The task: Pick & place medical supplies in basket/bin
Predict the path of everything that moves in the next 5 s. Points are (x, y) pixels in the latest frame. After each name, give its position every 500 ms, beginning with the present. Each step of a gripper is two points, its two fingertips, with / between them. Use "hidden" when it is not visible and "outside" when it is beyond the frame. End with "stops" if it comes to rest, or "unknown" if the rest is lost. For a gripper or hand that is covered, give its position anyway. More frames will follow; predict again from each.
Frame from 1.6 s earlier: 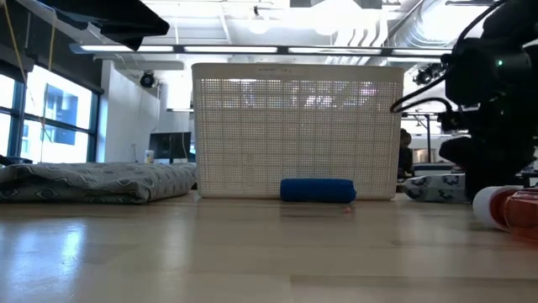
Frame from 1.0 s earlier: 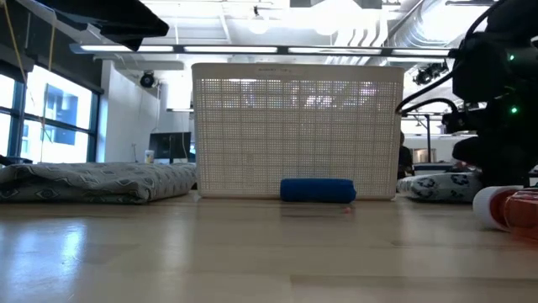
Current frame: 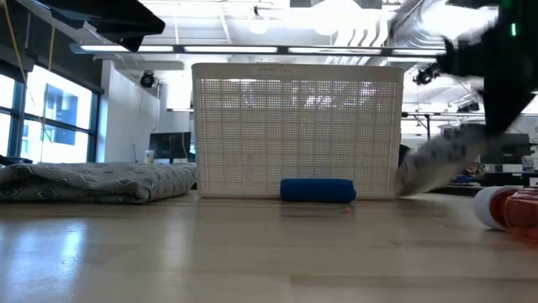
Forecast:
white patterned pouch: (446, 158) (430, 97) (415, 35) (367, 30) (318, 25) (270, 91) (266, 129) (271, 151) (278, 167) (284, 177) (286, 178)
robot's left gripper: (162, 29)/(148, 18) (162, 29)/(148, 18) (162, 29)/(148, 18) (162, 29)/(149, 18) (166, 19)/(152, 6) (166, 17)/(153, 5) (174, 23)/(164, 15) (189, 10)/(182, 1) outside outside (192, 1)/outside
robot's right gripper: (493, 143)/(493, 143) (471, 25)/(471, 25) outside outside outside (293, 34)/(293, 34) (289, 87)/(289, 87) (282, 106)/(282, 106) (278, 111)/(279, 113) (289, 38)/(290, 53) outside/(323, 14)

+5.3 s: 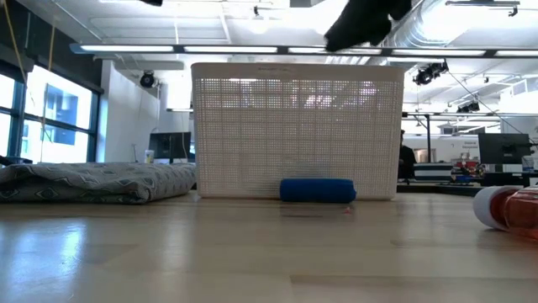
blue bandage roll: (318, 190) (318, 190) (318, 190) (318, 190) (318, 190) (312, 183) (294, 75) hidden hidden hidden hidden
robot's left gripper: outside outside outside (191, 1)/outside (191, 3)/outside stops
robot's right gripper: (327, 37)/(325, 50) (331, 147)/(333, 140) (327, 177)/(330, 165) (329, 187)/(332, 177) (331, 194)/(334, 186) (332, 190)/(333, 184) (311, 82)/(312, 82) (313, 9)/(315, 9) (303, 66)/(305, 66) (302, 120)/(304, 120) (298, 118)/(302, 118)

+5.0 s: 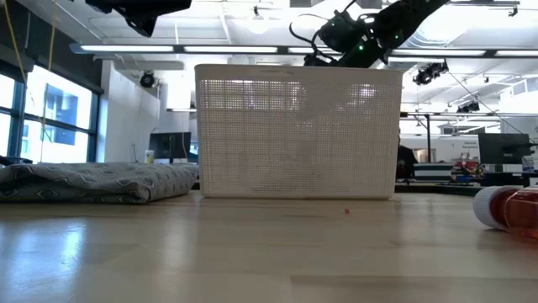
orange bottle with white cap: (517, 211) (517, 211) (517, 211) (517, 211) (517, 211) (517, 211) (521, 211) (528, 211) (534, 211) hidden (536, 216)
robot's left gripper: (188, 4)/outside outside outside outside outside outside outside outside outside outside outside
robot's right gripper: (298, 118)/(302, 118) (296, 75)/(302, 78) (315, 21)/(319, 36) (391, 27)/(393, 54) (431, 87)/(435, 112) (468, 122)/(491, 146) (502, 193)/(528, 203) (509, 204)/(531, 207) (536, 206)/outside outside outside

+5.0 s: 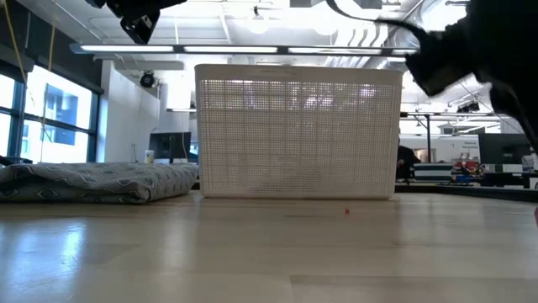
orange bottle with white cap: (536, 216) (536, 216) (534, 217) (528, 217) (521, 215) (519, 210) (518, 210) (519, 210) (520, 210) (511, 188) (469, 135)
robot's left gripper: outside outside outside (183, 1)/outside (183, 4)/outside (183, 5)/outside (183, 5)/outside (181, 6)/outside stops

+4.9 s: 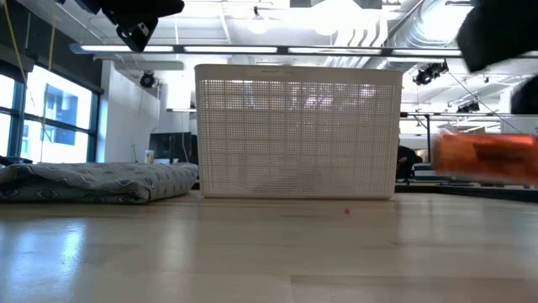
orange bottle with white cap: (498, 157) (353, 48) (284, 5) hidden hidden hidden (293, 120) (293, 121) (293, 124) (295, 141) (296, 156)
robot's left gripper: (180, 9)/outside (180, 9)/outside (180, 10)/outside (186, 16)/(180, 2) (187, 16)/(180, 2) (186, 17)/(180, 4) (186, 18)/(180, 5) (186, 18)/(180, 5) (186, 18)/(180, 5) (185, 22)/(178, 9) (184, 23)/(178, 10)
robot's right gripper: outside (382, 70)/(381, 80) (292, 27)/(295, 32) (298, 96)/(301, 98) (306, 123)/(309, 124) (308, 147)/(311, 148) (308, 147)/(311, 148) (308, 147)/(311, 148) (303, 145)/(307, 146) (304, 162)/(307, 162) (306, 168)/(310, 170)

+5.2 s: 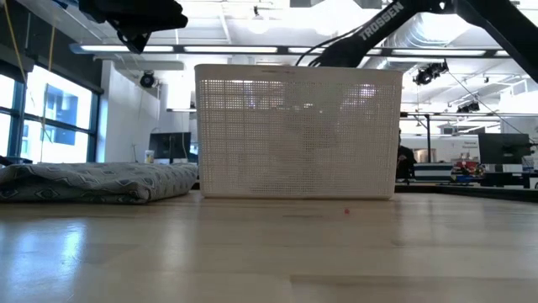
robot's left gripper: (184, 23)/(178, 10) (184, 23)/(178, 10) (184, 23)/(178, 10) (184, 25)/(177, 13) (184, 25)/(177, 13) (183, 25)/(177, 12) (185, 28)/(179, 16) (184, 35)/(180, 24) (191, 44)/(191, 35) (227, 77)/(231, 71) (229, 103)/(235, 100)
robot's right gripper: (307, 175)/(310, 175) (307, 176)/(310, 176) (306, 176)/(310, 176) (305, 175)/(310, 176) (298, 142)/(306, 146) (298, 132)/(306, 132) (303, 57)/(313, 59) (316, 27)/(323, 35) (342, 96)/(351, 98) (338, 115)/(351, 118) (317, 114)/(335, 113)

